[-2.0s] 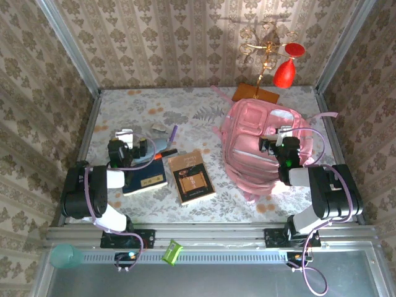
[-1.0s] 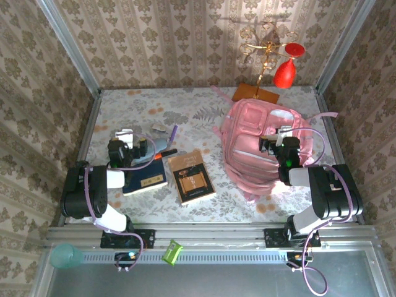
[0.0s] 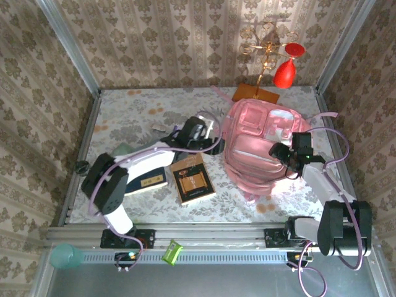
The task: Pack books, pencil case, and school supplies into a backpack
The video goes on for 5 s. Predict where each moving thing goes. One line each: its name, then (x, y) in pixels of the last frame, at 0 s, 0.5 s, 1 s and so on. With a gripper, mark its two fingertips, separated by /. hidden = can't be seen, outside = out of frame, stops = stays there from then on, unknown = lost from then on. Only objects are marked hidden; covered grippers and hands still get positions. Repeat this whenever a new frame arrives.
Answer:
pink backpack: (265, 147) (265, 147) (264, 148) (256, 144) (246, 137) (242, 135) (238, 132) (237, 130) stops
gold wire glass rack with wooden base: (264, 64) (264, 64) (264, 64) (264, 65) (265, 65) (265, 65) (266, 66) (270, 66) (275, 66) (280, 66) (281, 66)
red wine glass: (288, 66) (288, 66) (288, 66) (288, 66) (288, 66) (288, 67) (288, 68) (293, 68) (298, 68) (303, 69) (304, 69)
left gripper: (223, 140)/(223, 148) (225, 145)/(225, 151) (226, 150)/(226, 154) (220, 138)/(219, 142) (209, 119)/(208, 124) (201, 106)/(200, 112) (192, 94)/(192, 101) (194, 101)/(193, 107) (197, 111)/(196, 118) (200, 122)/(199, 128) (220, 133)/(218, 139)
right gripper: (274, 145)/(270, 152) (271, 149)/(267, 156) (268, 153)/(265, 159) (259, 152)/(256, 159) (252, 148)/(249, 155) (255, 142)/(252, 149) (257, 137)/(254, 143) (255, 140)/(252, 146) (252, 144)/(249, 150) (249, 148)/(246, 154) (256, 142)/(253, 147)

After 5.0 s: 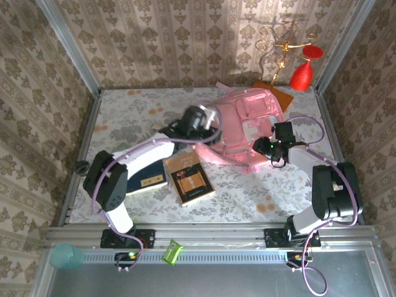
left gripper: (220, 133)/(218, 139) (246, 167)/(244, 173) (251, 166)/(249, 172) (252, 169)/(250, 175) (252, 169)/(250, 175) (252, 169)/(249, 176) (252, 170)/(249, 177) (251, 171)/(248, 177) (248, 171)/(245, 178) (240, 169)/(237, 176) (227, 165)/(224, 172)

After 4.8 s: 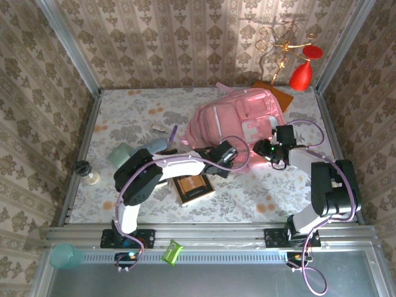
pink backpack: (238, 129) (238, 129) (240, 130) (242, 131) (250, 131) (254, 132) stops
brown and black book: (189, 178) (189, 178) (189, 178) (189, 178) (191, 184) stops
left gripper: (232, 166)/(229, 173) (220, 163)/(217, 170) (224, 166)/(221, 173) (227, 168)/(224, 175) (223, 165)/(220, 171) (212, 162)/(209, 168) (217, 165)/(214, 170) (223, 164)/(220, 169) stops
right gripper: (255, 144)/(253, 149) (255, 144)/(252, 149) (252, 153)/(250, 157) (250, 161)/(247, 166) (267, 160)/(264, 165) (272, 160)/(270, 164) (267, 159)/(265, 164) (265, 159)/(263, 163) (265, 159)/(263, 163) (265, 158)/(262, 162) (254, 158)/(252, 163)

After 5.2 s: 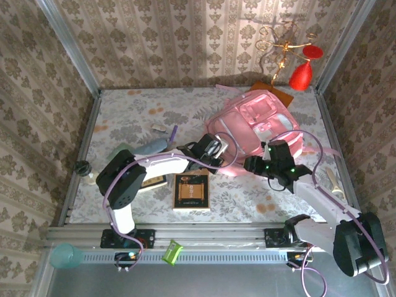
pink backpack: (254, 132) (256, 134) (258, 134) (261, 133) (262, 133) stops
left gripper: (223, 163)/(220, 168) (225, 163)/(222, 168) (225, 164)/(222, 168) (228, 164)/(225, 168) (235, 164)/(232, 169) (243, 164)/(240, 169) (247, 165)/(244, 171) (246, 167)/(243, 173) (243, 164)/(240, 170) (236, 163)/(233, 169) (234, 163)/(231, 168)
right gripper: (246, 160)/(244, 165) (239, 163)/(236, 168) (247, 164)/(245, 168) (256, 164)/(254, 169) (260, 166)/(257, 170) (263, 167)/(260, 171) stops

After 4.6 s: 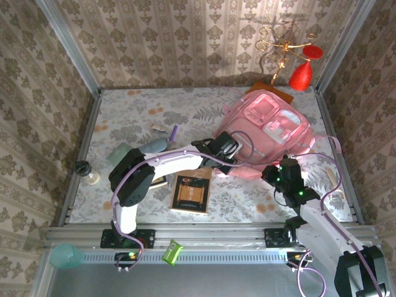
left gripper: (235, 163)/(232, 169) (233, 163)/(230, 168) (231, 162)/(228, 167) (230, 162)/(227, 167) (228, 162)/(225, 167) (226, 161)/(223, 166) (225, 161)/(222, 166) (231, 163)/(228, 168) (231, 163)/(228, 168) (223, 161)/(220, 166) (226, 161)/(223, 166)

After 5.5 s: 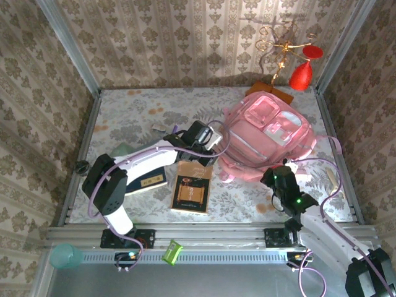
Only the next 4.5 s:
left gripper: (217, 158)/(213, 163) (234, 165)/(231, 170) (238, 167)/(234, 172) (236, 167)/(232, 172) (234, 166)/(231, 171) (234, 166)/(230, 171) (233, 166)/(229, 170) (236, 169)/(232, 174) (223, 163)/(220, 168) (235, 169)/(230, 173)

